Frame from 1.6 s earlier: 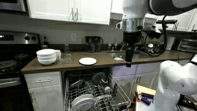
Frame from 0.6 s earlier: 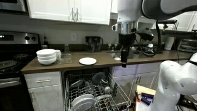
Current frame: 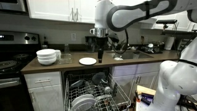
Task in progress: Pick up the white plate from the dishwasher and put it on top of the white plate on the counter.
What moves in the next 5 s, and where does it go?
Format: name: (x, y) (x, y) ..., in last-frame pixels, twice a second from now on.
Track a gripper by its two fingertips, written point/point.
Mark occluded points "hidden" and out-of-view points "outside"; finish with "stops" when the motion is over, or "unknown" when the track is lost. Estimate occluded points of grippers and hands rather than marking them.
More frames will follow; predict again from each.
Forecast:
white plate: (83, 102) (83, 102) (83, 102) (83, 102) (83, 102) (83, 102) (83, 102) (83, 102) (83, 100) (86, 97) (90, 86)
gripper: (102, 56)/(100, 62) (87, 64)/(87, 69) (85, 74)/(86, 80) (86, 76)/(88, 81) (86, 82)/(88, 88) (85, 87)/(87, 94) (82, 91)/(84, 97) (81, 94)/(81, 97) (81, 97)/(81, 98) (85, 93)/(85, 94) (89, 82)/(89, 83)

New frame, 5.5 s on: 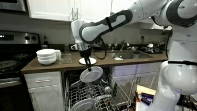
white plate: (91, 74) (91, 65) (91, 62) (91, 60) (92, 59) (92, 60) (92, 59) (90, 59) (90, 60) stops
gripper: (90, 70)/(90, 71) (90, 62)/(90, 63) (90, 62)/(90, 62) (90, 59)/(90, 59) (90, 59)/(90, 59) (91, 60)/(91, 61) (91, 58)/(91, 59) stops

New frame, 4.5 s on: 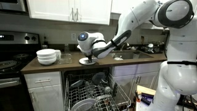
gripper: (91, 59)/(91, 60) (90, 58)/(90, 59) (88, 58)/(88, 59) (88, 58)/(88, 59) (88, 58)/(88, 59) (87, 58)/(87, 59) (87, 58)/(87, 59) (87, 60)/(87, 61) (87, 59)/(87, 63) (86, 57)/(86, 64) (86, 57)/(87, 63)

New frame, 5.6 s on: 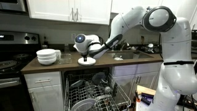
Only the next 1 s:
gripper: (86, 56)/(86, 60) (83, 52)/(84, 60) (83, 55)/(85, 63)

